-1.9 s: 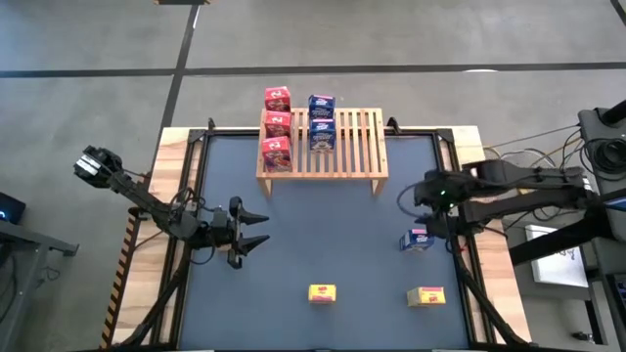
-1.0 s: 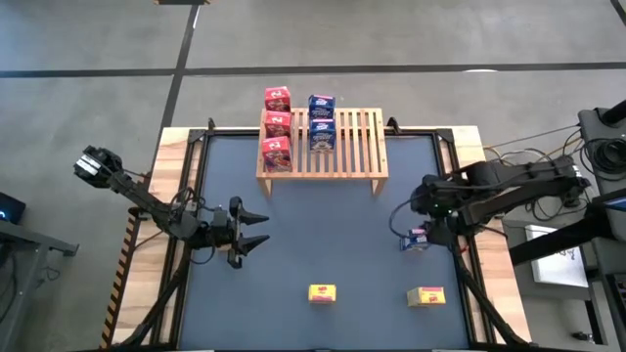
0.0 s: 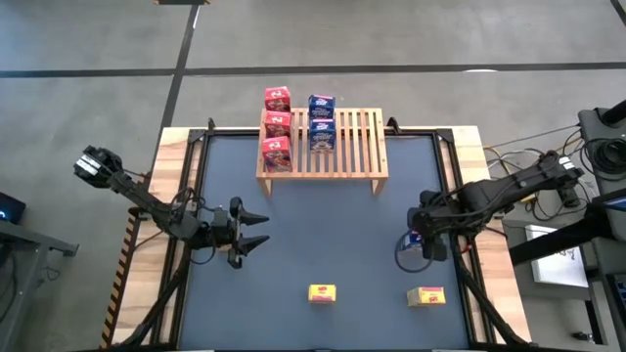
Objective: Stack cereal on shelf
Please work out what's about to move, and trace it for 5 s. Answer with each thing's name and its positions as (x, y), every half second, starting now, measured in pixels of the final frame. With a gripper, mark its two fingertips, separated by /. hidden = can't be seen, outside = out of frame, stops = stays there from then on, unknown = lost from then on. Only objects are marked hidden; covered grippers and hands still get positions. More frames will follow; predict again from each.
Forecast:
blue cereal box: (416, 241) (416, 241) (416, 241) (415, 240) (412, 239) (411, 239) (410, 239) (409, 239) (409, 238) (408, 237) (398, 234)
robot's left gripper: (269, 220)/(269, 236) (271, 222)/(271, 238) (272, 223)/(272, 239) (272, 223)/(272, 239) (272, 223)/(272, 239) (272, 222)/(272, 237) (285, 225)/(287, 243) (293, 232)/(296, 250) (294, 230)/(297, 248) (296, 228)/(299, 246) (305, 233)/(307, 250)
robot's right gripper: (418, 243)/(417, 227) (416, 246)/(414, 226) (415, 249)/(413, 227) (411, 248)/(412, 229) (400, 247)/(401, 229) (399, 248)/(400, 230) (399, 248)/(400, 230) (399, 248)/(400, 230) (399, 244)/(400, 231) (397, 243)/(398, 232) (390, 240)/(390, 227)

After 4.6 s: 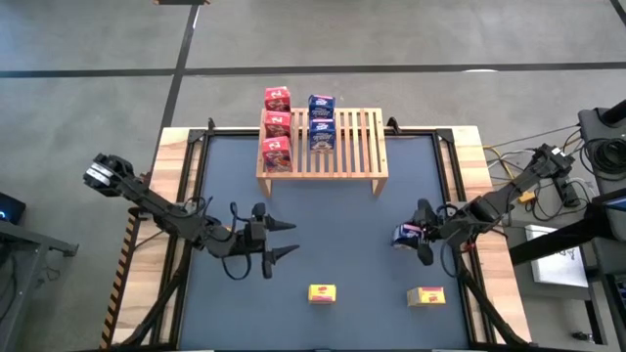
blue cereal box: (408, 237) (395, 233) (383, 230) (364, 208) (344, 182) (324, 156) stops
robot's left gripper: (296, 228)/(299, 245) (310, 234)/(311, 252) (333, 223)/(333, 247) (332, 213)/(335, 238) (306, 206)/(308, 230) (293, 204)/(293, 228) stops
robot's right gripper: (397, 242)/(397, 231) (387, 239)/(387, 226) (376, 238)/(375, 223) (353, 216)/(352, 201) (327, 177)/(325, 163) (313, 163)/(311, 152) (316, 160)/(315, 149) (315, 162)/(314, 151) (314, 163)/(313, 150) (315, 165)/(314, 149) (321, 162)/(321, 146)

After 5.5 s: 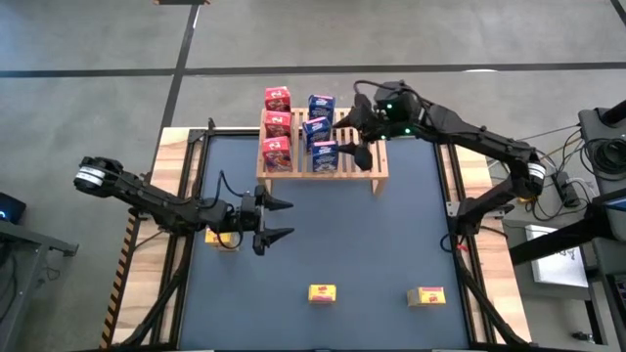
robot's left gripper: (293, 206)/(294, 229) (293, 206)/(294, 229) (294, 207)/(294, 230) (294, 207)/(294, 230) (294, 207)/(294, 230) (294, 207)/(294, 230) (294, 207)/(294, 230) (294, 207)/(294, 230) (294, 208)/(294, 230) (280, 209)/(283, 230) (258, 207)/(263, 229)
robot's right gripper: (333, 149)/(333, 129) (324, 133)/(324, 115) (316, 134)/(314, 118) (319, 134)/(317, 120) (321, 130)/(320, 120) (324, 127)/(324, 117) (324, 129)/(323, 116) (326, 123)/(326, 105) (343, 140)/(342, 123) (357, 161)/(355, 144) (367, 180)/(366, 162)

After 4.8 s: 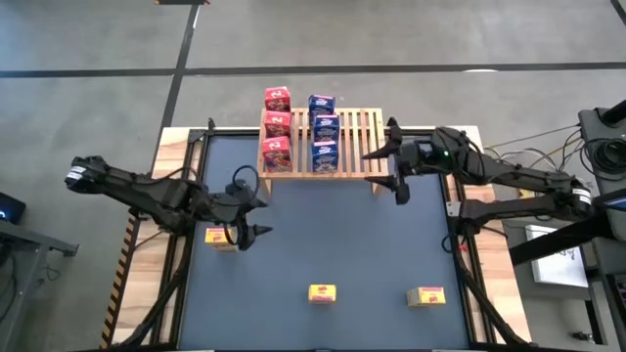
yellow cereal box: (222, 240) (222, 240) (222, 240) (222, 240) (228, 236) (242, 226) (256, 216) (279, 212) (298, 210) stops
robot's left gripper: (268, 207)/(272, 228) (227, 218)/(234, 238) (211, 222)/(214, 244) (215, 226)/(217, 248) (218, 230)/(219, 247) (220, 233)/(221, 245) (240, 213)/(241, 226) (264, 202)/(266, 215) (287, 203)/(290, 216) stops
robot's right gripper: (364, 176)/(362, 158) (367, 183)/(365, 166) (365, 184)/(363, 167) (360, 186)/(358, 169) (358, 185)/(356, 168) (358, 185)/(356, 168) (358, 186)/(356, 169) (353, 191)/(351, 173) (327, 210)/(324, 192) (305, 216)/(304, 198) (302, 215)/(301, 200)

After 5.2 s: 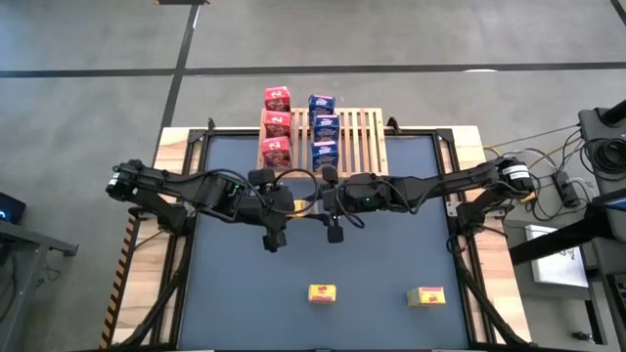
yellow cereal box: (301, 208) (305, 207) (315, 203) (332, 186) (357, 145) (367, 123) (369, 116) stops
robot's left gripper: (288, 202)/(291, 215) (289, 200)/(292, 218) (285, 193)/(290, 213) (284, 194)/(289, 214) (276, 194)/(279, 214) (267, 192)/(269, 212) (267, 194)/(269, 214) (263, 191)/(265, 210) (264, 189)/(265, 209) (264, 189)/(266, 208) (268, 192)/(270, 211)
robot's right gripper: (302, 213)/(301, 202) (304, 214)/(304, 203) (316, 210)/(315, 199) (339, 195)/(339, 183) (366, 152)/(369, 141) (370, 128)/(373, 119) (376, 121)/(377, 112) (374, 117)/(375, 109) (372, 118)/(371, 111) (373, 120)/(373, 109) (376, 119)/(375, 106)

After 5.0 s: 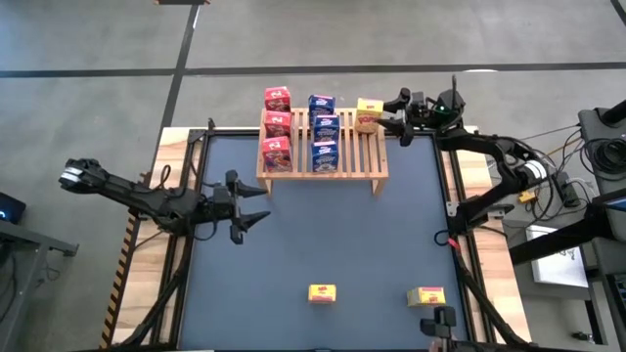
yellow cereal box: (322, 293) (322, 293) (322, 293) (322, 297) (322, 296) (322, 293) (322, 293) (322, 293) (322, 291) (322, 288) (322, 274)
robot's left gripper: (268, 192)/(270, 211) (270, 193)/(272, 212) (299, 229)/(297, 249) (316, 272)/(314, 293) (315, 268)/(312, 291) (309, 279)/(307, 303) (303, 285)/(300, 309) (306, 282)/(304, 305) (317, 285)/(315, 307) (319, 285)/(319, 297) (322, 272)/(321, 284)
robot's right gripper: (376, 119)/(375, 106) (386, 120)/(388, 106) (398, 129)/(399, 113) (398, 147)/(396, 130) (392, 148)/(390, 131) stops

